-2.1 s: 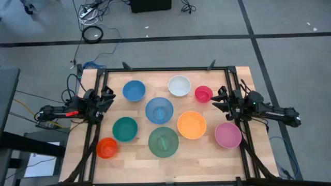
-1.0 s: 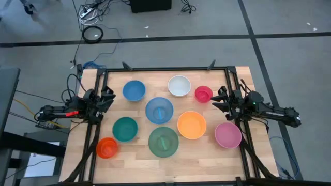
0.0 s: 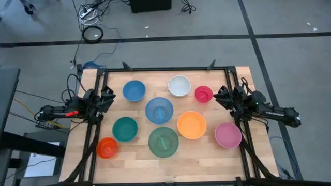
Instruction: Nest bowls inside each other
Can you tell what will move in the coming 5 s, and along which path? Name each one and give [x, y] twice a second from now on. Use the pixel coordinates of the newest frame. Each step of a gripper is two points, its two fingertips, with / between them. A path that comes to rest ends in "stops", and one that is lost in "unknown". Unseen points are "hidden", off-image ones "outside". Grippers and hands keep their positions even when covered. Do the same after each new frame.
translucent blue bowl: [159, 111] [159, 111] [159, 111] [159, 111] [159, 111] [159, 111] [159, 111] [159, 111] [159, 111] [161, 107] [162, 103]
robot's left gripper: [115, 96]/[113, 101] [115, 96]/[113, 100] [116, 96]/[114, 100] [129, 98]/[128, 102] [145, 102]/[146, 107] [146, 109]/[145, 114] [145, 112]/[143, 117] [148, 114]/[146, 118] [150, 115]/[148, 119] [151, 117]/[149, 121] [151, 118]/[151, 118]
robot's right gripper: [215, 99]/[213, 96] [216, 101]/[214, 98] [216, 100]/[214, 96] [206, 99]/[205, 95] [196, 100]/[196, 94] [202, 94]/[203, 88] [201, 101]/[202, 95] stops

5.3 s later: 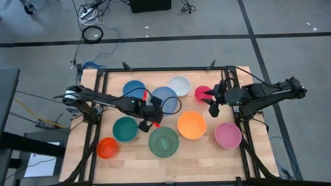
translucent blue bowl: [163, 101] [163, 116] [162, 130] [161, 139] [160, 142] [161, 140] [162, 137] [163, 133] stops
translucent green bowl: [163, 142] [162, 140] [161, 138] [160, 140] [160, 141] [160, 139] [161, 136] [162, 133] stops
robot's left gripper: [158, 116]/[158, 116] [155, 143]/[155, 143] [156, 150]/[155, 150] [157, 149]/[156, 151] [159, 154]/[158, 156] [158, 158]/[157, 160] [160, 153]/[159, 155] [159, 153]/[158, 155] [179, 145]/[178, 147] [178, 143]/[178, 145] [174, 142]/[174, 144]
robot's right gripper: [201, 99]/[204, 93] [205, 98]/[208, 92] [205, 98]/[208, 93] [204, 98]/[208, 93] [204, 99]/[207, 94] [202, 101]/[206, 96] [202, 102]/[205, 96] [202, 105]/[205, 99] stops

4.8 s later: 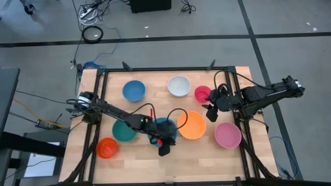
large orange bowl: [192, 125] [192, 125] [192, 125] [192, 125] [195, 123] [188, 117] [177, 117] [169, 124] [162, 131] stops
robot's left gripper: [175, 143]/[175, 145] [177, 145]/[177, 147] [144, 120]/[144, 123] [128, 111]/[129, 113] stops
robot's right gripper: [202, 106]/[205, 100] [202, 108]/[205, 102] [207, 135]/[207, 128] [202, 139]/[201, 132] [200, 138]/[199, 134] [198, 130]/[198, 130] [173, 136]/[173, 136] [169, 140]/[169, 140] [169, 142]/[168, 137] [210, 132]/[211, 127] [222, 143]/[223, 136]

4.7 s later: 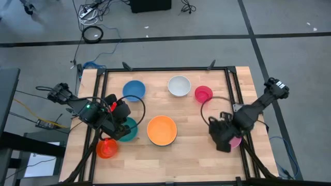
light pink bowl: [228, 135] [228, 135] [229, 134] [218, 127] [187, 120] [169, 124] [164, 129] stops
robot's left gripper: [128, 112]/[129, 114] [128, 112]/[129, 114] [128, 112]/[129, 114] [129, 111]/[130, 113] [129, 110]/[130, 112] [129, 110]/[130, 112] [129, 110]/[130, 112] [124, 124]/[125, 126] [129, 134]/[130, 136] [129, 139]/[130, 141] [128, 140]/[130, 145]
robot's right gripper: [218, 138]/[219, 132] [221, 145]/[223, 138] [221, 145]/[223, 138] [218, 141]/[218, 141] [182, 135]/[182, 135] [169, 142]/[169, 142] [168, 141]/[168, 138] [176, 127]/[176, 121] [195, 116]/[196, 109] [190, 121]/[191, 114] [190, 122]/[191, 115]

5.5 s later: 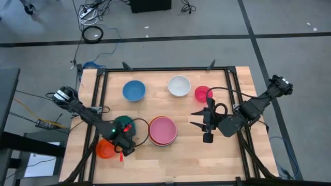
dark teal bowl: [124, 128] [129, 114] [135, 100] [142, 95] [152, 109] [158, 120] [161, 127] stops
robot's left gripper: [127, 140]/[128, 141] [134, 130]/[134, 130] [138, 106]/[138, 106] [148, 106]/[148, 106] [155, 120]/[155, 120] [156, 136]/[156, 136] [159, 136]/[159, 139] [138, 104]/[138, 108] [138, 100]/[138, 103] [140, 99]/[140, 102] [140, 96]/[140, 99]

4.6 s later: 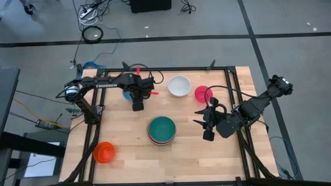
solid blue bowl: [134, 91] [134, 91] [134, 91] [133, 92] [131, 91] [141, 94] [152, 102] [156, 113] [159, 123] [161, 130] [161, 129]
robot's left gripper: [139, 97]/[140, 101] [139, 96]/[140, 99] [137, 94]/[138, 98] [133, 99]/[135, 104] [135, 101]/[135, 102] [144, 101]/[144, 101] [153, 125]/[153, 125] [159, 138]/[159, 138] [160, 138]/[159, 140] [159, 139]/[158, 142] [158, 139]/[158, 143]
robot's right gripper: [194, 120]/[195, 114] [194, 120]/[195, 114] [194, 120]/[195, 114] [194, 120]/[195, 114] [194, 120]/[195, 114] [197, 115]/[199, 108] [200, 112]/[202, 106] [199, 111]/[202, 105] [199, 111]/[202, 105] [198, 107]/[201, 102] [195, 108]/[198, 102]

